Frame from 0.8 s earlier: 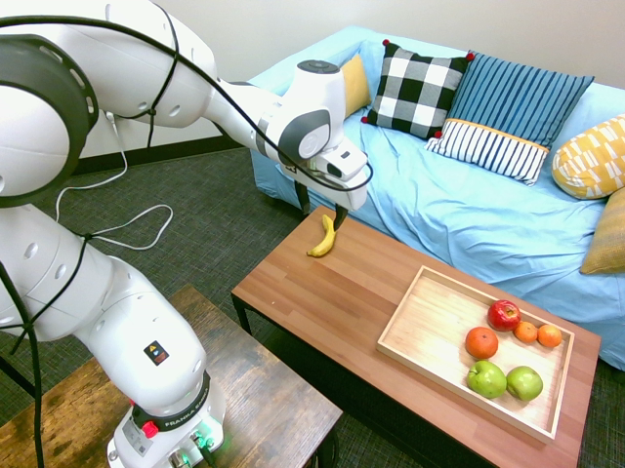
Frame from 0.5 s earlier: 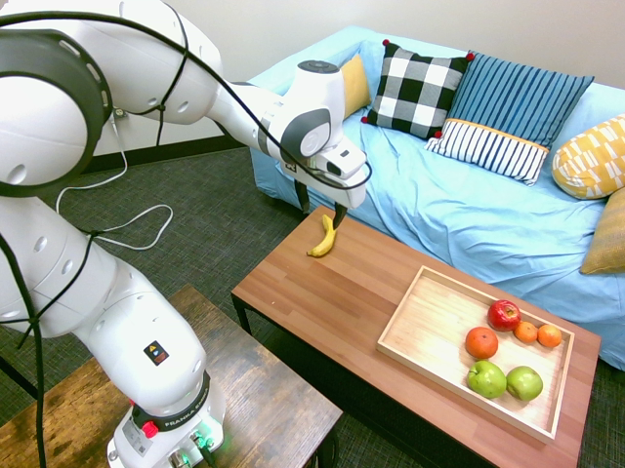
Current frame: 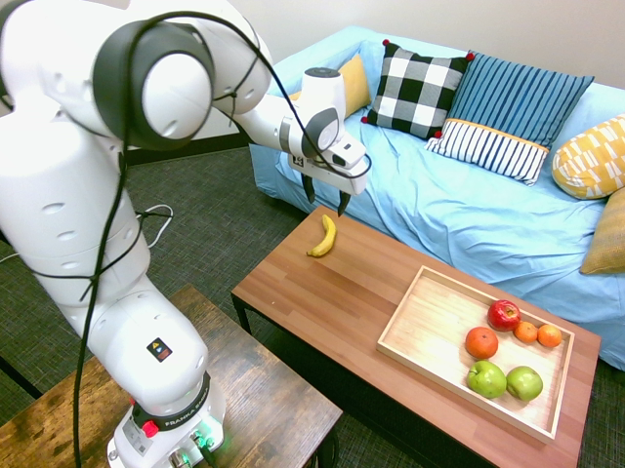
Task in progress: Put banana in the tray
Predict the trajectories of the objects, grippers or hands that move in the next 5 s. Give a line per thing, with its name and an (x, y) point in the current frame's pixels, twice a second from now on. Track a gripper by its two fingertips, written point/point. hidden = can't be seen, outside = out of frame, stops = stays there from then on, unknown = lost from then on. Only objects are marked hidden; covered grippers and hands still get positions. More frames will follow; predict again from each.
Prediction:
yellow banana: (326, 239) (326, 239) (326, 239) (326, 239) (325, 239) (331, 231) (359, 242) (405, 294) (427, 323) (427, 332) (426, 332)
gripper: (341, 216)/(315, 204) (336, 240)/(313, 230) (339, 252)/(317, 243) (338, 254)/(317, 244) (331, 252)/(318, 245) (334, 243)/(328, 240) (373, 243)/(365, 239) (423, 304)/(416, 298) (431, 344)/(424, 336) (429, 345)/(423, 337) (437, 343)/(423, 327)

